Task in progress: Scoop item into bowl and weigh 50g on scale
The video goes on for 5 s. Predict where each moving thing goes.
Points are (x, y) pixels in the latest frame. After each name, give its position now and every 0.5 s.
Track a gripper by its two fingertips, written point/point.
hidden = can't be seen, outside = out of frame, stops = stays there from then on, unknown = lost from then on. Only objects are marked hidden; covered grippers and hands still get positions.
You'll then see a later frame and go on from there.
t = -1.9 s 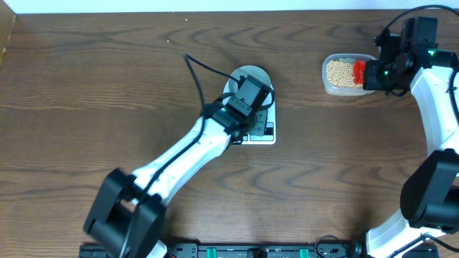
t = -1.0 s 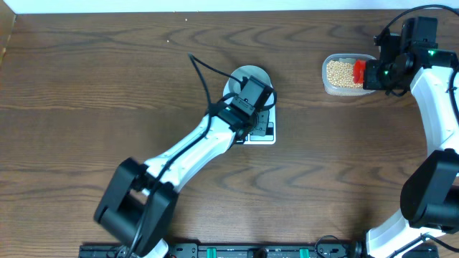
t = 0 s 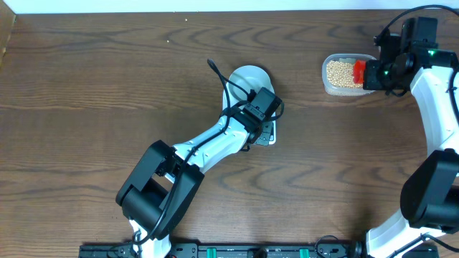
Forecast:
red measuring scoop: (361, 72) (361, 72) (361, 72) (361, 72) (361, 72) (361, 72) (361, 72) (361, 70) (364, 63) (366, 55) (367, 50)
robot's left gripper: (255, 130)/(256, 131) (253, 128)/(254, 129) (252, 128)/(253, 128) (253, 128)/(254, 129) (254, 129)/(255, 129) (254, 125)/(255, 125) (254, 106)/(256, 107) (218, 93)/(219, 93) (174, 73)/(175, 73) (212, 69)/(213, 69) (256, 94)/(258, 94)
robot's right gripper: (367, 79)/(367, 79) (367, 79)/(367, 79) (367, 79)/(367, 79) (367, 79)/(367, 79) (367, 79)/(367, 79) (367, 79)/(367, 79) (368, 78)/(368, 78) (368, 78)/(368, 78) (370, 67)/(370, 67) (371, 59)/(371, 59) (371, 58)/(371, 58)

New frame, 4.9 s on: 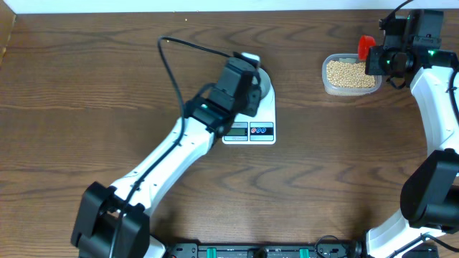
robot's left gripper: (250, 88)/(252, 89) (261, 108)/(262, 109) (263, 120)/(264, 120) (259, 126)/(260, 126) (255, 127)/(256, 127) (253, 129)/(254, 130) stops

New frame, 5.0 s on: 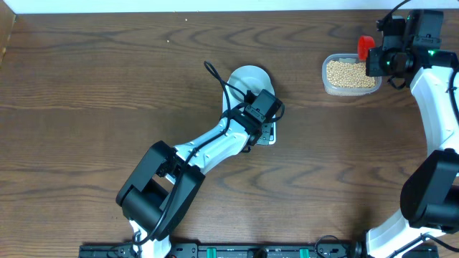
robot's left gripper: (253, 131)/(254, 131) (252, 131)/(253, 131) (251, 128)/(252, 128) (253, 111)/(254, 112) (252, 118)/(254, 118) (253, 124)/(254, 125) (250, 134)/(251, 134) (255, 128)/(255, 128) (258, 123)/(259, 124) (257, 123)/(258, 124) (252, 123)/(253, 123)

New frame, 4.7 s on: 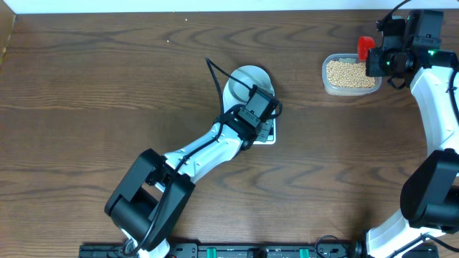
robot's left gripper: (256, 119)/(257, 120) (252, 123)/(253, 123) (254, 125)/(255, 126) stops

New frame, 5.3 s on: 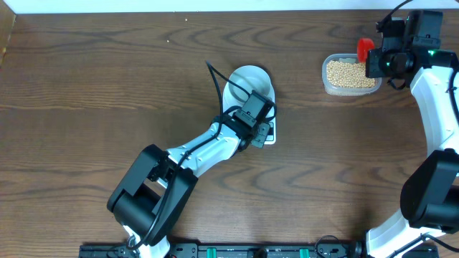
red measuring scoop: (366, 52) (367, 50) (367, 50) (367, 49) (368, 48) stops
robot's left gripper: (255, 127)/(256, 128) (236, 83)/(237, 84) (206, 88)/(209, 89) (190, 89)/(225, 88) (190, 89)/(225, 88) (195, 97)/(231, 104) (181, 99)/(221, 112) (199, 105)/(233, 117) (195, 110)/(230, 124) stops
robot's right gripper: (371, 61)/(371, 61) (372, 59)/(372, 59) (372, 58)/(372, 58) (372, 58)/(372, 58) (372, 57)/(372, 57) stops

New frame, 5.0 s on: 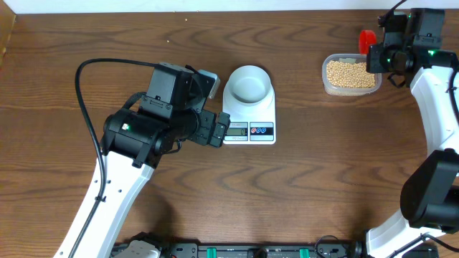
red measuring scoop: (369, 44) (368, 45) (366, 47) (364, 55) (362, 64) (360, 72) (358, 73) (355, 74) (354, 74) (356, 73) (351, 72)
robot's right gripper: (372, 54)/(372, 54) (372, 55)/(372, 55) (371, 55)/(371, 55) (367, 72)/(367, 72) (375, 82)/(375, 82) (362, 86)/(362, 86) (360, 85)/(360, 85) (364, 88)/(364, 88) (367, 87)/(367, 87) (370, 87)/(370, 87) (360, 88)/(360, 88)

